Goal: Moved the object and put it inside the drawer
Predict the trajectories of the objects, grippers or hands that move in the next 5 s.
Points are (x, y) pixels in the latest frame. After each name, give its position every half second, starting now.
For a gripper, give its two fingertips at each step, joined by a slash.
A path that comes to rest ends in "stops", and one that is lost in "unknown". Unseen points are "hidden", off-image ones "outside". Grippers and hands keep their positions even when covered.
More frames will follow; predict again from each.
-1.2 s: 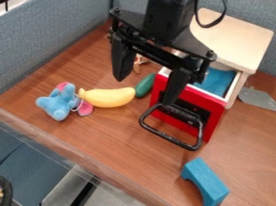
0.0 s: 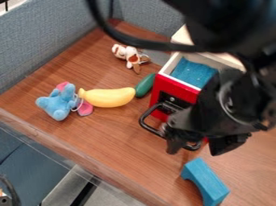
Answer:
blue arch block: (205, 182) (205, 182) (205, 182) (204, 183) (201, 184) (210, 175) (234, 143) (235, 97) (215, 65) (203, 53) (203, 63)
black robot gripper: (171, 154)/(213, 155) (184, 161)/(221, 158) (191, 173)/(225, 169) (191, 185)/(222, 180) (188, 197)/(214, 189) (196, 185)/(223, 179) (218, 152)/(248, 146) (218, 106)/(250, 99) (199, 75)/(229, 65) (188, 64)/(217, 52) (194, 64)/(224, 55)

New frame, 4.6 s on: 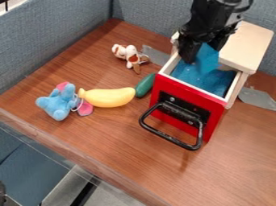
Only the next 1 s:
blue arch block: (202, 52) (203, 66) (204, 80)
black robot gripper: (188, 63)/(216, 52) (195, 64)/(226, 56) (203, 66)/(236, 61)

